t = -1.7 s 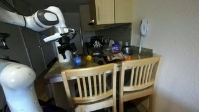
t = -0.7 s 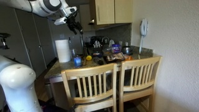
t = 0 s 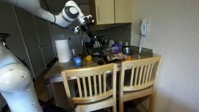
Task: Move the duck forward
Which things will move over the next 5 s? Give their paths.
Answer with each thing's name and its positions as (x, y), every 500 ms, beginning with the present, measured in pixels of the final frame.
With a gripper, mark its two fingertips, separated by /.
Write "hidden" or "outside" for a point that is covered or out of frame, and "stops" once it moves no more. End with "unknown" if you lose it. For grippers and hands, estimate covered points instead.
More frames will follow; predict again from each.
gripper: (97, 40)/(94, 40) (95, 42)/(92, 42) (88, 55)/(84, 54) (89, 55)/(85, 52) (89, 51)/(86, 48) (88, 54)/(84, 52) (89, 56)/(86, 55) (89, 57)/(86, 55) (89, 57)/(86, 56) (89, 58)/(86, 56) (90, 58)/(87, 56)

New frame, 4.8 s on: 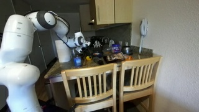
yellow rubber duck: (89, 58) (89, 58) (88, 58) (88, 58) (88, 57) (88, 57) (88, 53) (82, 44) (72, 43) (69, 52) (68, 64)
gripper: (90, 58)/(87, 56) (91, 59)/(88, 56) (92, 59)/(89, 57) (88, 60)/(85, 57) (86, 59)/(85, 57) (86, 58)/(85, 57) (87, 54)/(87, 53) (80, 42)/(80, 42) (70, 41)/(69, 40) (67, 49)/(66, 49) (65, 64)/(64, 64)

